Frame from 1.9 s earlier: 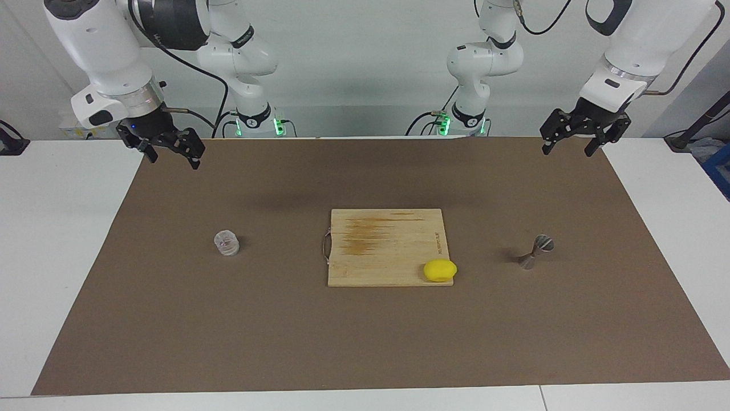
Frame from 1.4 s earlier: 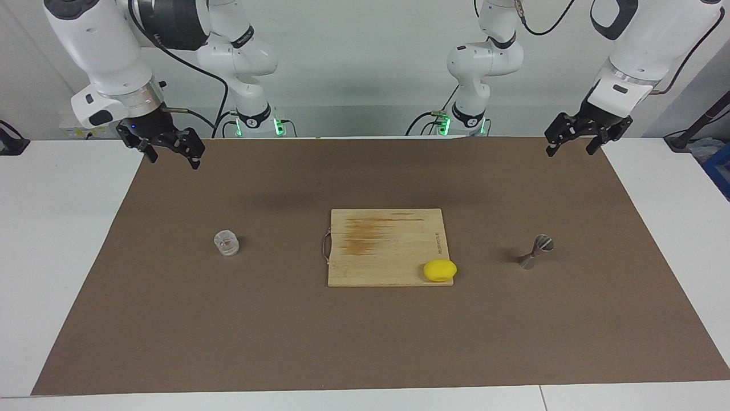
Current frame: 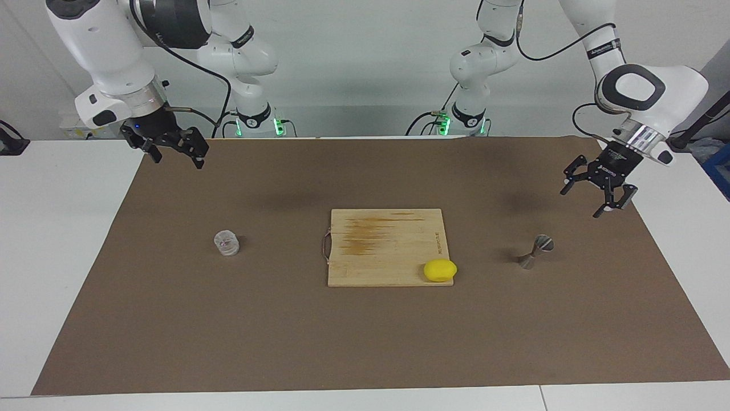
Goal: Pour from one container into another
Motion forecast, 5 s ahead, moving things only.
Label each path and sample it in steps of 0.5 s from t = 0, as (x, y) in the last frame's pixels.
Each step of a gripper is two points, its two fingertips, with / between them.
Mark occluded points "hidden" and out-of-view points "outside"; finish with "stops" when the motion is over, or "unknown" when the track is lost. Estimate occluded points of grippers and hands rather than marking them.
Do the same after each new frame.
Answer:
robot's left gripper: (596, 216)/(565, 195) (581, 221)/(546, 208) (567, 229)/(532, 218) (565, 232)/(530, 220) (568, 242)/(533, 230) (568, 245)/(534, 233) (566, 249)/(532, 238) (567, 252)/(535, 242) (562, 254)/(532, 245) stops

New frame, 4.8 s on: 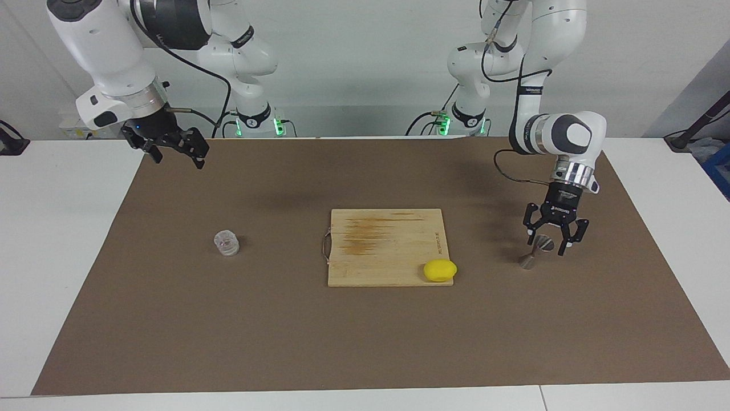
metal jigger: (536, 252) (536, 252) (536, 252) (520, 251) (504, 249) (483, 247) (433, 239) (392, 238) (369, 244) (361, 243) (359, 243)
robot's left gripper: (562, 255)/(533, 246) (560, 254)/(532, 245) (557, 255)/(536, 248) (557, 254)/(537, 248) (550, 254)/(530, 248) (503, 249)/(483, 240) (449, 239)/(431, 228) (399, 244)/(384, 230) (377, 251)/(364, 238) (368, 253)/(355, 240) (364, 251)/(351, 240)
robot's right gripper: (161, 160)/(200, 165) (161, 159)/(200, 165) (161, 159)/(200, 165) (161, 159)/(200, 165) (161, 159)/(200, 165) (158, 159)/(197, 165) (150, 159)/(188, 165) (154, 155)/(183, 171) (174, 162)/(183, 187) (190, 194)/(188, 222) (193, 220)/(188, 248)

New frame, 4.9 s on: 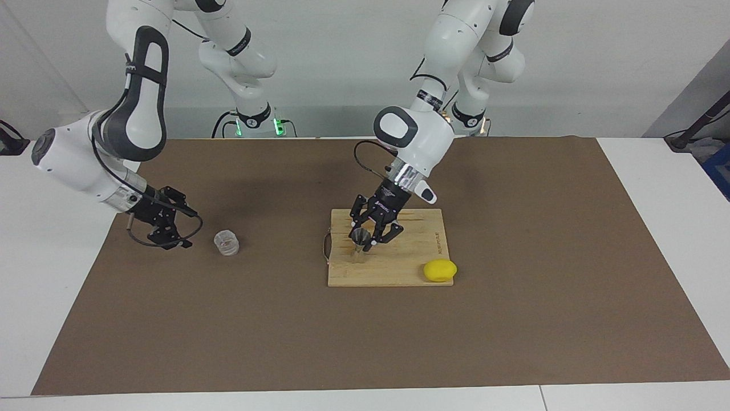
small clear glass: (227, 242) (227, 242) (227, 242) (227, 242) (227, 242) (227, 242) (227, 242) (227, 242) (226, 242) (236, 240) (256, 238)
robot's left gripper: (365, 251)/(352, 240) (363, 252)/(350, 240) (362, 251)/(349, 240) (368, 253)/(346, 234) (360, 245)/(336, 225) (369, 244)/(344, 221) (399, 257)/(383, 230) (447, 261)/(443, 238) (503, 262)/(518, 245) (525, 239)/(558, 233) (539, 191)/(576, 192)
robot's right gripper: (194, 218)/(189, 246) (202, 230)/(197, 257) (215, 234)/(211, 261) (222, 233)/(219, 259) (225, 234)/(220, 261) (226, 234)/(221, 261) (233, 233)/(228, 259) (235, 236)/(232, 256) (235, 239)/(233, 254) (235, 238)/(232, 252) (264, 235)/(262, 251)

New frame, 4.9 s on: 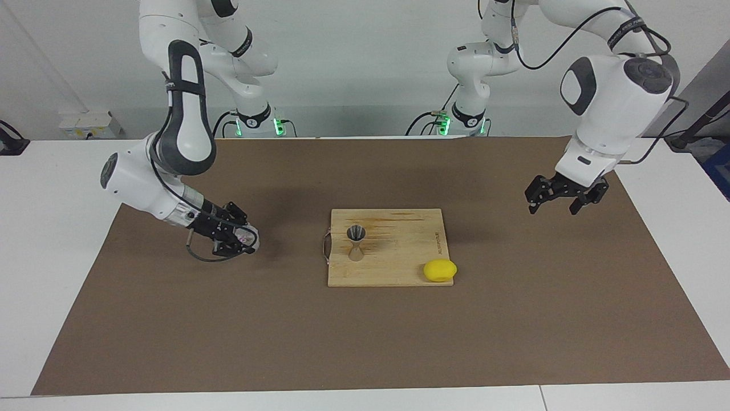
small clear glass: (248, 239) (278, 237) (305, 235) (320, 234) (330, 234) stops
robot's left gripper: (535, 208)/(572, 209) (542, 169)/(579, 169) (543, 150)/(580, 150) (533, 150)/(569, 150) (531, 150)/(568, 150) (530, 147)/(567, 148) (533, 145)/(570, 145) stops
robot's right gripper: (255, 235)/(253, 251) (286, 234)/(284, 251) (315, 234)/(315, 250) (328, 233)/(329, 250) (336, 231)/(339, 246) stops

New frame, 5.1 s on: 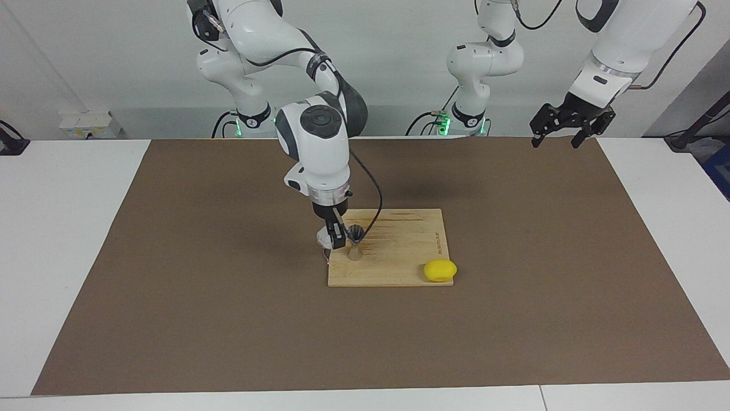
small clear glass: (328, 236) (321, 239) (303, 248) (261, 244) (239, 246) (229, 247) (214, 248) (210, 247) stops
robot's right gripper: (331, 232)/(336, 247) (318, 239)/(319, 256) (296, 249)/(295, 265) (270, 243)/(268, 259) (248, 243)/(247, 257) (235, 244)/(233, 258) (219, 243)/(215, 258) (207, 231)/(201, 256) (206, 216)/(218, 235) (206, 203)/(235, 213) (160, 169)/(196, 178)

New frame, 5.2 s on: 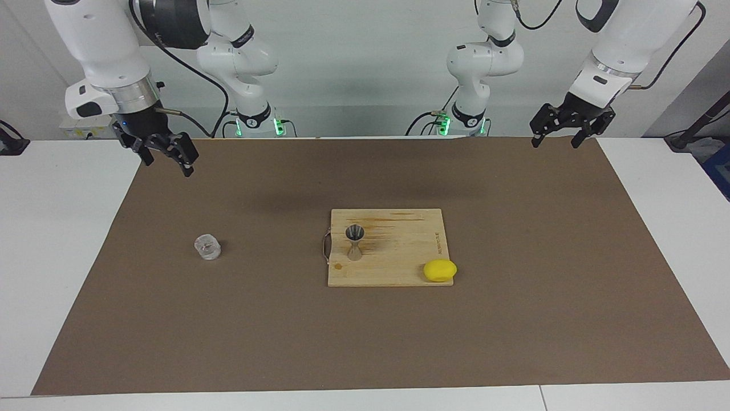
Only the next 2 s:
robot's right gripper: (145, 159)/(183, 170) (147, 154)/(185, 164) (156, 151)/(194, 159) stops

